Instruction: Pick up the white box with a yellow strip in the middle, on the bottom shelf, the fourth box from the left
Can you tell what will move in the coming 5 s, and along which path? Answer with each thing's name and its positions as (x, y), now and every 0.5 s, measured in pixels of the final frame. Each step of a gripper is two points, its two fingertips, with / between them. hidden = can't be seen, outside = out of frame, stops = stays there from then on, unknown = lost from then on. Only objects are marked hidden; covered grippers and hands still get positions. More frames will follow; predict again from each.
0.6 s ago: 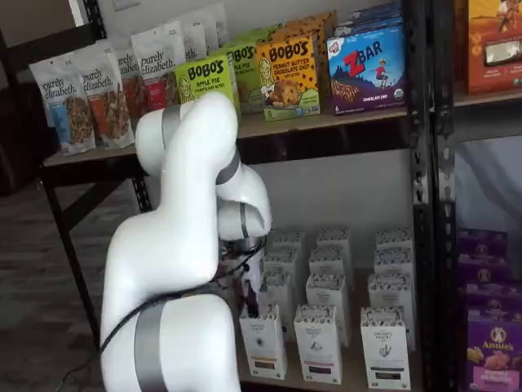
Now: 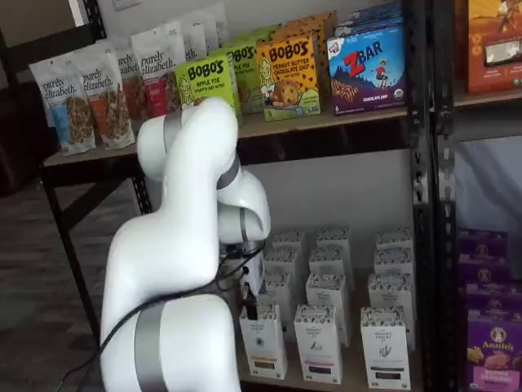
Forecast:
white box with yellow strip: (263, 341) (263, 341) (263, 341) (263, 341) (263, 342) (262, 342) (262, 343) (259, 348) (254, 354) (248, 355) (245, 348)
gripper: (254, 314)/(261, 290) (258, 314)/(265, 292) (260, 319)/(266, 297) (262, 325)/(269, 302) (262, 329)/(269, 307) (261, 330)/(267, 313) (260, 332)/(265, 315) (257, 333)/(261, 320) (251, 338)/(256, 325) (244, 339)/(249, 326) (239, 328)/(245, 313)

